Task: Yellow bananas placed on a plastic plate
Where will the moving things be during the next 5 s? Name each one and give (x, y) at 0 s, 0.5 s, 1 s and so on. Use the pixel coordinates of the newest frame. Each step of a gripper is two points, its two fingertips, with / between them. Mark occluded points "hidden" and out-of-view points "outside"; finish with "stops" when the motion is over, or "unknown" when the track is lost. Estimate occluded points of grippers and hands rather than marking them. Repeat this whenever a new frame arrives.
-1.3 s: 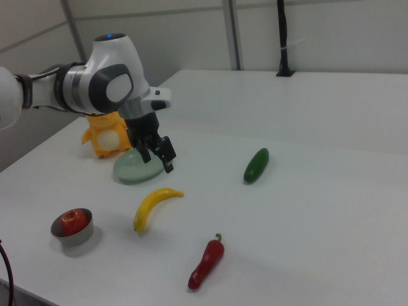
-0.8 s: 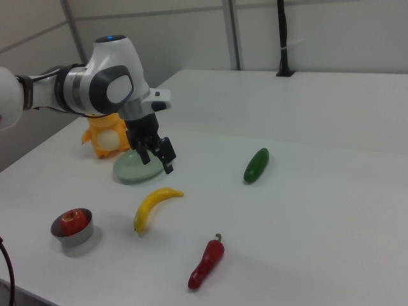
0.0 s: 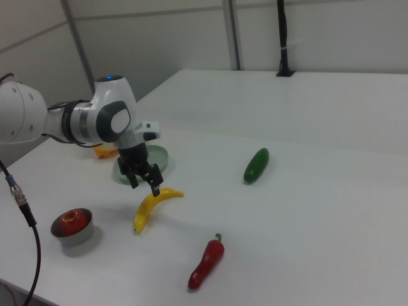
yellow banana: (150, 203) (149, 203) (147, 203) (147, 184) (147, 163) (145, 163) stops
gripper: (157, 195)/(137, 188) (157, 208)/(137, 202) (150, 209)/(144, 208) (154, 197)/(148, 196) (150, 168)/(145, 167) (135, 159)/(130, 156) (140, 157)/(133, 151) (142, 157)/(129, 145) (144, 158)/(127, 152) (137, 177)/(113, 177) (155, 156)/(132, 147)

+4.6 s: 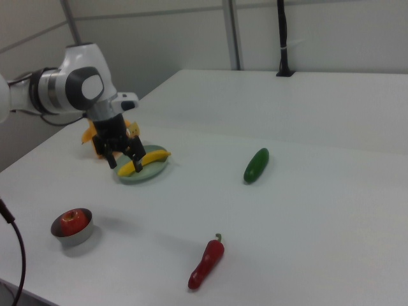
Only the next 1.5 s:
gripper: (139, 171)/(116, 169) (161, 159)/(139, 148) (160, 169)/(137, 161) (164, 170)/(141, 164)

